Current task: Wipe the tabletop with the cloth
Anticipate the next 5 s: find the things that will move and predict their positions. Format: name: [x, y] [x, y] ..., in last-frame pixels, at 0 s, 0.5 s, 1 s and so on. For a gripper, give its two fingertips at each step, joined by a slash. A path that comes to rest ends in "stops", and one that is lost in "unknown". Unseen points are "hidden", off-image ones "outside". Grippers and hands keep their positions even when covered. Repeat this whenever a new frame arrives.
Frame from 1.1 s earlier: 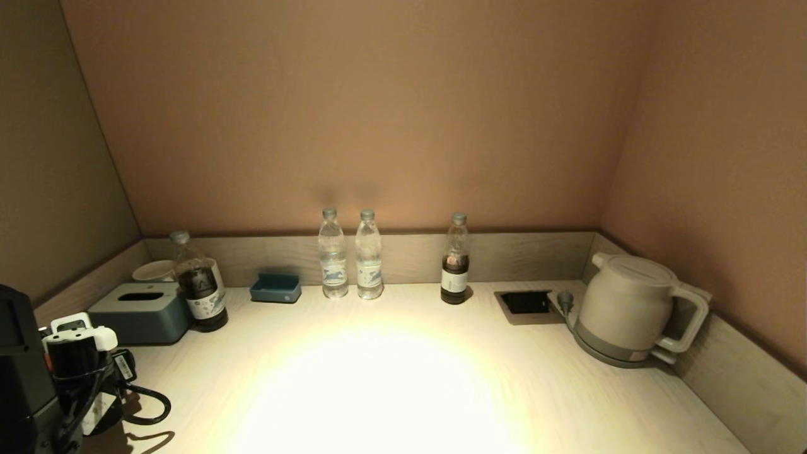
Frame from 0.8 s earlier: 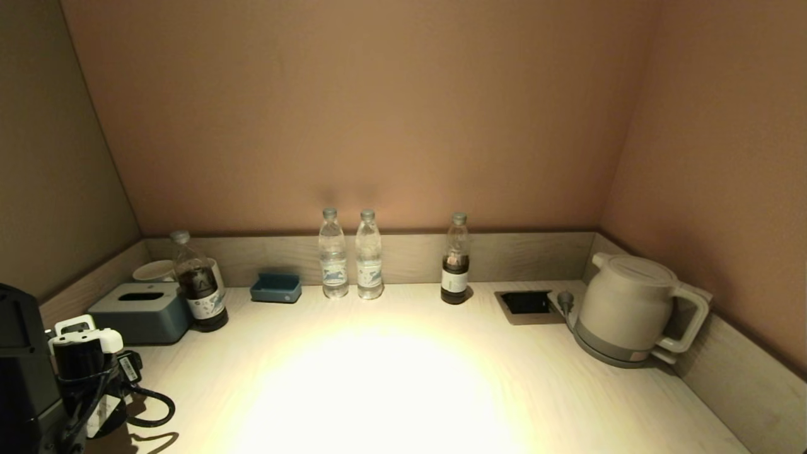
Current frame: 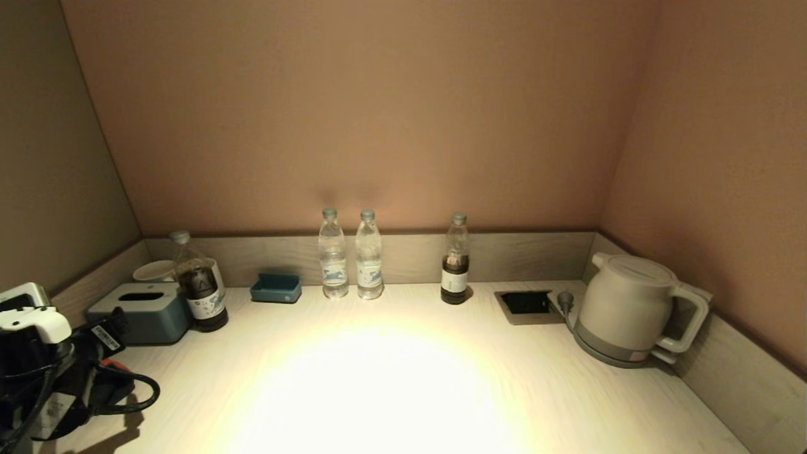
black robot gripper: [73, 347]/[127, 338] [78, 333]/[101, 327] [99, 347]/[108, 350] [82, 388]/[89, 393] outside outside outside outside outside outside outside

